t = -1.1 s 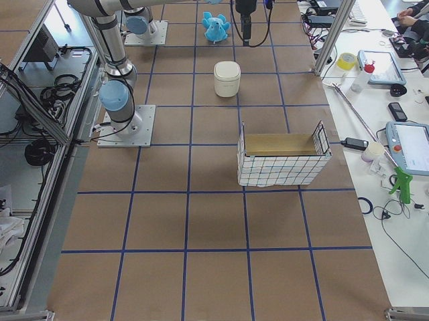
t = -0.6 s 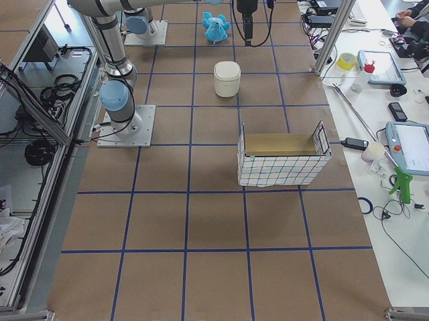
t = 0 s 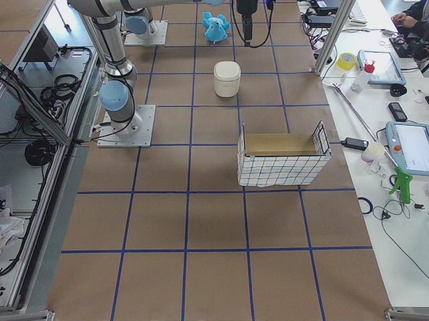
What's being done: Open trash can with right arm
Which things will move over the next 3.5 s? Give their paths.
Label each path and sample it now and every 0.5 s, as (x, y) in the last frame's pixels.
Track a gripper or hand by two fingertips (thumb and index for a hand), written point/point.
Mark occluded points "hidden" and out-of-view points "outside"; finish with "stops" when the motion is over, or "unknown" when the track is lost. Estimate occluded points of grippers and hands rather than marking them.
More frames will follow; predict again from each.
black robot gripper: (247, 46)/(248, 46) (242, 47)/(243, 47) (237, 48)/(238, 48) (229, 62)/(230, 62) (224, 72)/(226, 72) (226, 71)/(227, 71) (233, 61)/(234, 61) (240, 51)/(241, 51)
human hand on the right: (405, 19)/(402, 21) (403, 24)/(400, 27) (401, 29)/(398, 32) stops

